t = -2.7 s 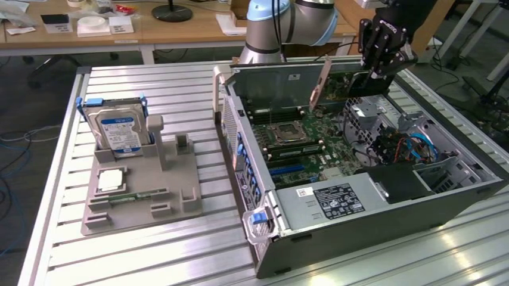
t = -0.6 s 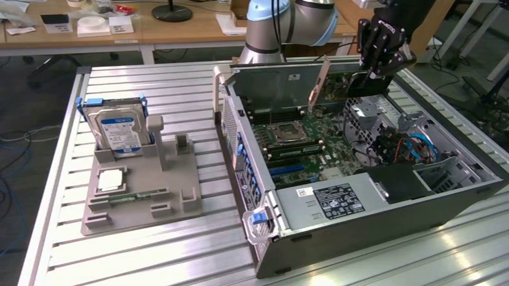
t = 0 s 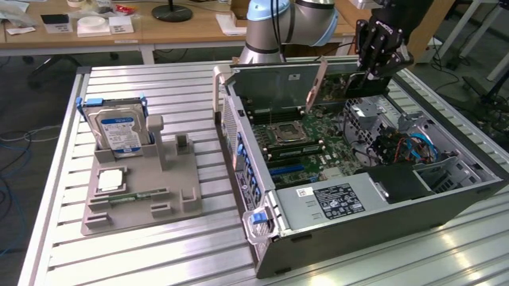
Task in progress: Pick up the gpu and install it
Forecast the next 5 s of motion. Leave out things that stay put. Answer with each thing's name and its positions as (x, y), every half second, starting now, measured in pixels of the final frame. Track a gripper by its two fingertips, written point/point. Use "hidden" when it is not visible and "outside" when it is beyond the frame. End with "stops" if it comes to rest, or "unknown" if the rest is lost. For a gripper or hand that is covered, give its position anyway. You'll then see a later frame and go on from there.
graphics card with metal bracket: (348, 84) (348, 85) (346, 86) (344, 87) (342, 89) (341, 90) (339, 92) (338, 92) (338, 93) (337, 94) (333, 97)
black two-finger gripper: (369, 80)/(367, 75) (368, 81)/(366, 76) (367, 82)/(364, 77) (364, 83)/(362, 79) (363, 85)/(360, 80) (361, 87)/(359, 82) (360, 88)/(358, 84) (359, 89)/(357, 85) (358, 90)/(356, 85) (358, 91)/(355, 86) (354, 94)/(352, 89)

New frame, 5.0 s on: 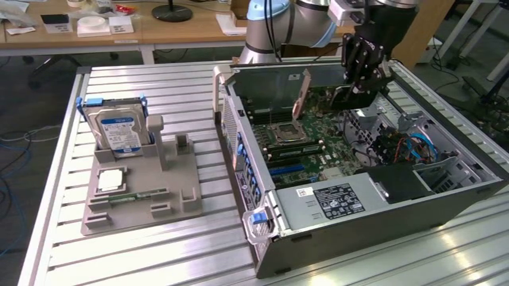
graphics card with metal bracket: (333, 97) (331, 99) (329, 101) (328, 102) (327, 102) (325, 103) (324, 104) (324, 106) (323, 107) (322, 109) (321, 111)
black two-finger gripper: (354, 94)/(352, 89) (352, 96)/(349, 91) (350, 98)/(348, 93) (348, 98)/(346, 94) (348, 99)/(345, 95) (346, 100)/(344, 95) (345, 101)/(343, 96) (344, 102)/(342, 97) (343, 104)/(341, 99) stops

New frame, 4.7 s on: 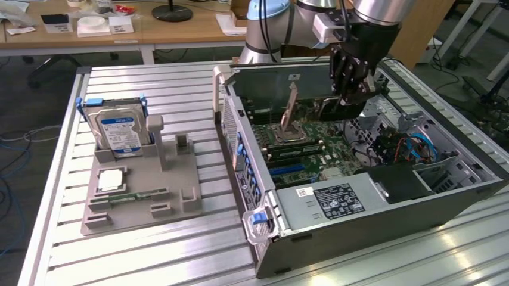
graphics card with metal bracket: (321, 110) (321, 112) (321, 114) (320, 116) (319, 117) (317, 119) (316, 120) (315, 121) (315, 122) stops
black two-finger gripper: (342, 106)/(340, 101) (342, 108)/(339, 103) (341, 110)/(339, 106) (341, 112)/(338, 108) (340, 114)/(337, 109) (337, 116)/(335, 111) (336, 117)/(333, 113) (335, 118)/(332, 114) (334, 119)/(332, 114) stops

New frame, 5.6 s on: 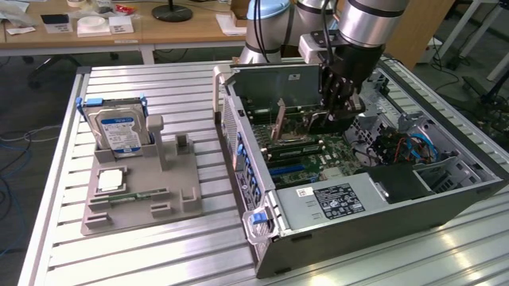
graphics card with metal bracket: (310, 124) (310, 124) (310, 124) (310, 125) (310, 126) (310, 127) (310, 128) (309, 130) (308, 131) stops
black two-finger gripper: (330, 121)/(328, 116) (330, 121)/(328, 116) (330, 121)/(328, 116) (330, 121)/(328, 117) (330, 123)/(328, 118) (330, 124)/(328, 119) (329, 125)/(327, 120) (329, 127)/(326, 122) (328, 128)/(326, 123) stops

